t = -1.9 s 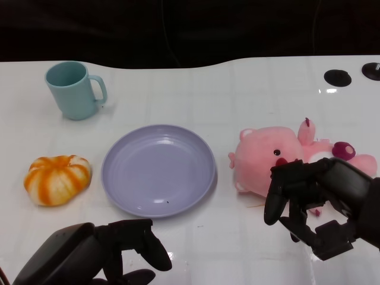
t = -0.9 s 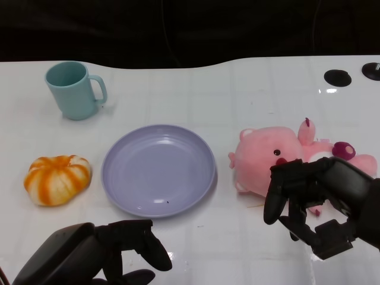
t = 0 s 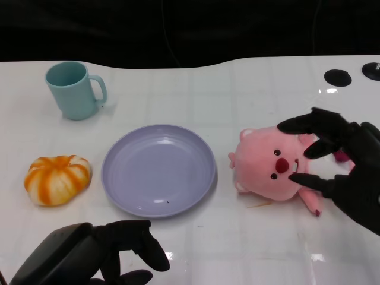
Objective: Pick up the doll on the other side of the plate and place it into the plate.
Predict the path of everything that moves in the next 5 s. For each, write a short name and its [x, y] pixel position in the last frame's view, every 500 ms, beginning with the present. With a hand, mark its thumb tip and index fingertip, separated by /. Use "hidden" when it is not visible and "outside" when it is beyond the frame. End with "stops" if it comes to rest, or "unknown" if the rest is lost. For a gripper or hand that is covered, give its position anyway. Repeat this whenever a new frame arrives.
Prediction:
pink plush doll: [295, 164] [295, 164] [295, 164] [295, 164] [295, 164] [296, 164] [297, 163] [294, 161] [288, 159] [286, 157] [284, 155]
hand on the left: [151, 275]/[166, 269] [149, 276]/[164, 270] [150, 277]/[165, 272] [150, 279]/[165, 274] [150, 280]/[166, 275] [150, 280]/[166, 275] [150, 280]/[166, 274] [151, 280]/[167, 275] [153, 281]/[169, 276] stops
hand on the right: [290, 177]/[279, 126] [322, 179]/[316, 109] [322, 175]/[313, 110] [318, 175]/[307, 116] [310, 173]/[300, 121] [307, 172]/[299, 126] [307, 173]/[299, 132] [301, 173]/[293, 134] [291, 172]/[283, 134] [288, 170]/[280, 133] [285, 170]/[279, 133]

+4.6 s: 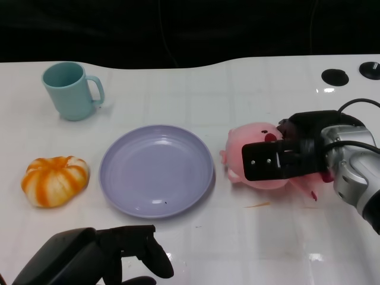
pink plush doll: [286, 156] [283, 155] [281, 154] [278, 152] [285, 147] [275, 127] [223, 104] [173, 116] [163, 145] [165, 156] [167, 147]
hand on the left: [154, 282]/[170, 276] [155, 283]/[171, 278] [155, 284]/[172, 279] [154, 283]/[170, 277] [153, 282]/[169, 276] [155, 282]/[171, 276] [164, 282]/[180, 278] [169, 281]/[185, 276] [171, 280]/[187, 275] [171, 279]/[186, 274] [167, 277]/[182, 271]
hand on the right: [287, 170]/[280, 133] [285, 170]/[279, 132] [282, 170]/[278, 132] [283, 169]/[278, 130] [289, 165]/[288, 124] [280, 147]/[283, 105] [232, 125]/[238, 83] [189, 132]/[185, 88] [178, 154]/[167, 113] [175, 144]/[164, 113] [181, 130]/[161, 85]

